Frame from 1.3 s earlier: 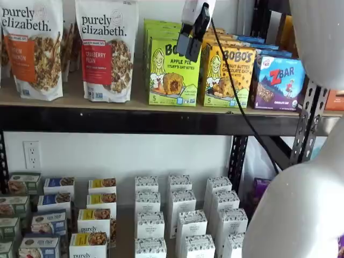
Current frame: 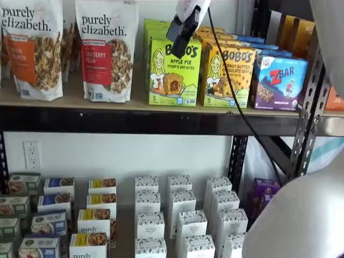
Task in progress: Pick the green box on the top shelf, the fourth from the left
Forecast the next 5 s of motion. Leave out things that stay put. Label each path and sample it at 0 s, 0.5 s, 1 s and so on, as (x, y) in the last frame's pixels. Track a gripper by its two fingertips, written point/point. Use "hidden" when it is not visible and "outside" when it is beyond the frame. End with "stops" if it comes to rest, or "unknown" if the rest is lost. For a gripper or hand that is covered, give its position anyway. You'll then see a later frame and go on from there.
robot gripper with black fingers: (176, 56)/(170, 40) (174, 52)/(169, 35) (172, 47)/(168, 31) (173, 46)/(169, 30) (173, 50)/(169, 33) (173, 55)/(169, 38) (173, 58)/(169, 41) (173, 62)/(169, 44) (172, 65)/(168, 47) (170, 67)/(167, 50) (169, 68)/(167, 55)

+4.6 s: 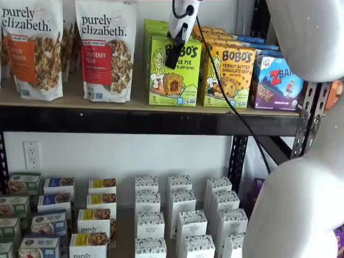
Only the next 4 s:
green Bobo's apple pie box: (174, 70) (174, 70) (174, 70) (174, 69) (174, 69) (176, 69) (181, 68) (190, 70) (198, 75)
robot gripper with black fingers: (170, 68)/(167, 51) (168, 68)/(167, 56) (168, 66)/(167, 56) (168, 66)/(167, 55) (168, 65)/(168, 55) (169, 64)/(169, 54) (173, 62)/(172, 52) (182, 64)/(180, 53) (190, 69)/(188, 58)

